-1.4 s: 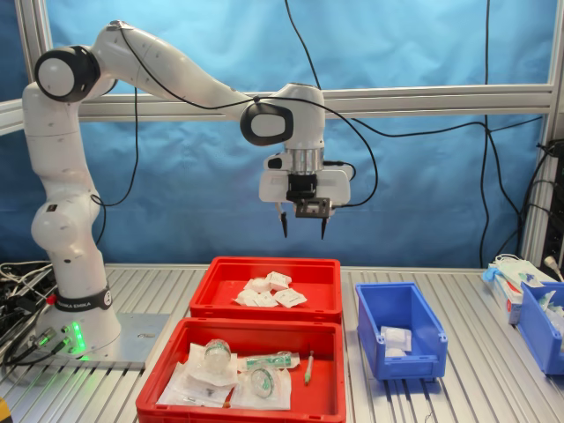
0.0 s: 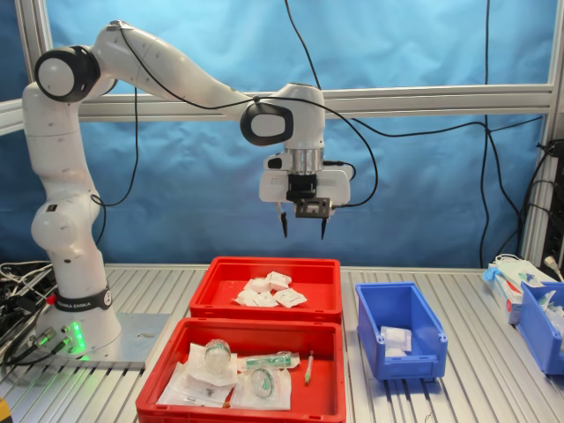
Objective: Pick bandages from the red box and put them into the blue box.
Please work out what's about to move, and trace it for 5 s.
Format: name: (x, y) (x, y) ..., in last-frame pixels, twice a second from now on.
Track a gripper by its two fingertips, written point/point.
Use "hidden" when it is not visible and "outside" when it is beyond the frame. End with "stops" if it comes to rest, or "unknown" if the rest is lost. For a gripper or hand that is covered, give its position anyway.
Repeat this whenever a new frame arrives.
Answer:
gripper: (288, 231)/(323, 233) (288, 231)/(323, 233) (288, 231)/(323, 233) (288, 231)/(323, 233) (288, 231)/(323, 233) (285, 235)/(318, 237) (282, 235)/(314, 236) (284, 244)/(313, 244) (284, 251)/(314, 250) (286, 259)/(315, 258) (284, 271)/(312, 269)

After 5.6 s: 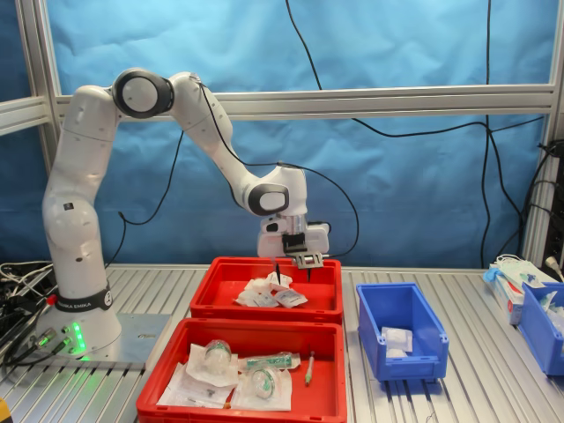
white bandage packet: (290, 298) (290, 298) (290, 298) (290, 298) (291, 298) (290, 298) (289, 297) (289, 297) (291, 291) (303, 264) (316, 238)
gripper: (281, 279)/(308, 276) (278, 288)/(305, 285) (275, 292)/(301, 290) (276, 292)/(301, 289) (277, 292)/(302, 288) (282, 291)/(297, 289) (287, 290)/(293, 289) (289, 290)/(291, 289) (289, 285)/(291, 285) (303, 253)/(305, 253) (315, 228)/(317, 228)

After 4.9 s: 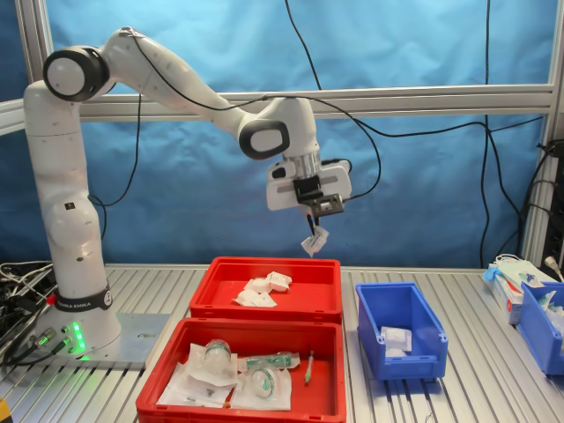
white bandage packet: (315, 241) (324, 228) (345, 236) (372, 253) (393, 261) (401, 256) (402, 256) (415, 340) (410, 344) stops
gripper: (315, 230)/(317, 230) (323, 214)/(326, 214) (346, 226)/(348, 226) (369, 242)/(372, 241) (390, 251)/(392, 250) (396, 246)/(398, 245) (397, 245)/(399, 244) (394, 246)/(402, 244) (387, 248)/(409, 241) (375, 253)/(409, 245) (351, 238)/(386, 236)

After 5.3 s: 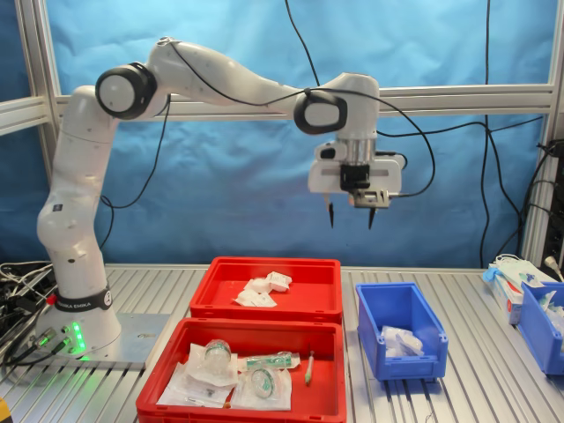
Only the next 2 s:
gripper: (333, 221)/(368, 222) (319, 194)/(357, 192) (309, 215)/(347, 215) (313, 222)/(349, 221) (305, 236)/(340, 236)

